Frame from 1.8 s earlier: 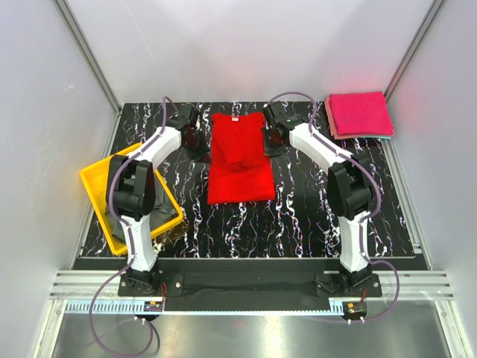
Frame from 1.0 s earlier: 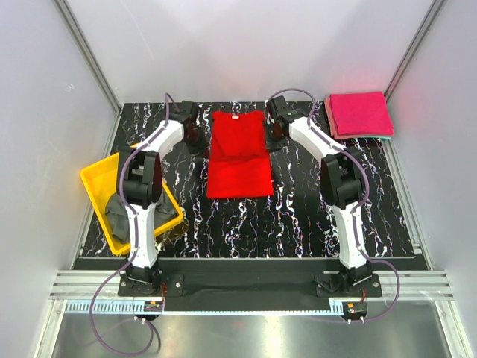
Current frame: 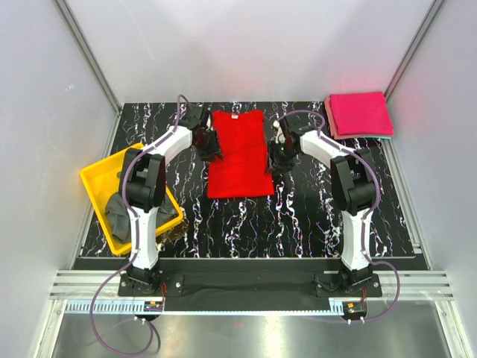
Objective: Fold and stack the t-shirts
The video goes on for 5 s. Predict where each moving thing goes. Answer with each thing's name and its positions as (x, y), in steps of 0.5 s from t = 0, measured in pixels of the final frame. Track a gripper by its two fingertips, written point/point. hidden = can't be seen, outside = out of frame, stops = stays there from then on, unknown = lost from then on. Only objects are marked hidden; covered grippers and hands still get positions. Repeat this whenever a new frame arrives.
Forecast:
red t-shirt: (239, 156) (239, 156) (240, 157) (251, 171) (257, 179) stops
robot's left gripper: (216, 160)/(222, 158) (210, 158)/(216, 156) (210, 158)/(217, 155) (208, 166)/(218, 165) (224, 211)/(234, 211) (222, 215)/(232, 215) (221, 217)/(230, 217) (231, 184)/(241, 183) (228, 184)/(237, 182) (217, 187)/(229, 185) (211, 215)/(223, 214)
robot's right gripper: (267, 173)/(275, 174) (270, 194)/(272, 194) (272, 197)/(272, 197) (283, 215)/(283, 215) (287, 214)/(289, 215) (274, 183)/(275, 184) (280, 179)/(281, 180) (277, 182)/(278, 183) (276, 201)/(277, 202) (279, 201)/(286, 207) (285, 223)/(294, 229)

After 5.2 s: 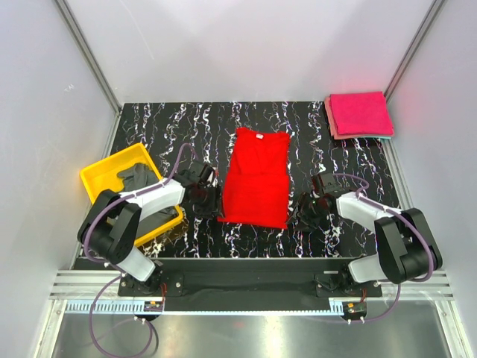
red t-shirt: (257, 179) (257, 179) (257, 180) (256, 183) (257, 185) (257, 185) (257, 186) (257, 188) (258, 193) (259, 190) (260, 182)
robot's left gripper: (213, 217)/(224, 216) (221, 218)/(221, 218) (222, 219)/(222, 219) (221, 224)/(221, 224) (215, 227)/(223, 226) (217, 229)/(225, 228) (223, 228)/(223, 228) (224, 228)/(224, 228) (224, 232)/(224, 232) (225, 231)/(225, 231) (229, 181)/(229, 181)
robot's right gripper: (286, 223)/(294, 228) (287, 226)/(287, 226) (289, 226)/(289, 226) (293, 228)/(293, 228) (293, 230)/(298, 233) (290, 231)/(295, 234) (292, 234)/(292, 234) (294, 234)/(294, 234) (298, 235)/(298, 235) (300, 234)/(300, 234) (298, 182)/(298, 182)

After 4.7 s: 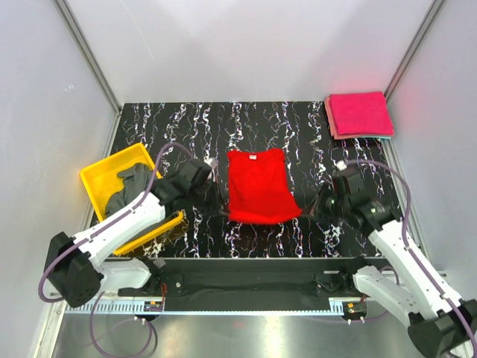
red t-shirt: (259, 188) (260, 176) (259, 164) (255, 158) (253, 157) (253, 157) (252, 158) (252, 158) (253, 162) (256, 177) (256, 177)
robot's left gripper: (228, 212)/(228, 212) (226, 161)/(226, 161) (229, 139)/(229, 139) (220, 126)/(223, 125) (225, 135)/(228, 133) (225, 148)/(228, 146) (220, 153)/(225, 151) (216, 159)/(223, 157) (227, 175)/(227, 175) (224, 190)/(228, 189) (226, 163)/(233, 161)
robot's right gripper: (303, 213)/(303, 213) (297, 158)/(297, 158) (290, 136)/(290, 136) (280, 123)/(286, 125) (279, 148)/(289, 150) (276, 163)/(281, 165) (277, 165)/(279, 166) (275, 169)/(282, 172) (276, 178)/(277, 179) (277, 197)/(282, 199) (276, 185)/(276, 185)

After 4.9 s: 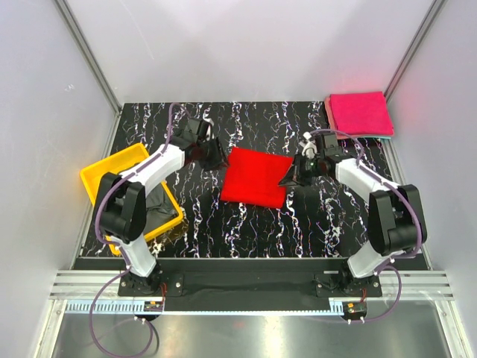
red t-shirt: (256, 177) (256, 177) (256, 177) (256, 177) (256, 177) (255, 177) (256, 176) (262, 171) (266, 165) (284, 152) (314, 140)
robot's left gripper: (222, 168)/(229, 166) (233, 176)/(238, 174) (229, 172)/(236, 170) (223, 186)/(230, 184) (222, 190)/(228, 188) (222, 190)/(228, 188) (219, 186)/(225, 185) (209, 168)/(217, 168) (206, 173)/(213, 173) (205, 174)/(213, 173) (211, 179)/(219, 178)
robot's right gripper: (279, 185)/(279, 185) (270, 200)/(271, 200) (285, 164)/(299, 168) (281, 167)/(296, 171) (272, 164)/(285, 168) (271, 165)/(279, 168) (276, 168)/(276, 168) (280, 165)/(280, 165) (282, 150)/(282, 150) (299, 137)/(299, 137) (331, 127)/(331, 127)

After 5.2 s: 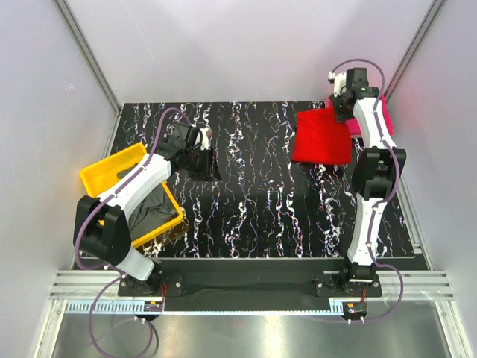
red t-shirt: (323, 137) (344, 124) (349, 117) (353, 110) (355, 110) stops
robot's left gripper: (213, 180)/(220, 179) (217, 180)/(224, 180) (218, 182)/(225, 181) (218, 182)/(225, 181) (218, 182)/(224, 182) (217, 185)/(224, 184) (217, 185)/(224, 185) (221, 164)/(227, 165) (205, 145)/(218, 149) (188, 177)/(205, 186) (186, 176)/(204, 184)
robot's right gripper: (339, 121)/(339, 121) (362, 105)/(362, 105) (364, 99)/(364, 99) (369, 90)/(369, 90) (378, 90)/(378, 90) (371, 92)/(382, 89) (380, 85)/(386, 84) (350, 88)/(373, 91) (343, 140)/(367, 149) (332, 163)/(353, 174) (329, 161)/(349, 173)

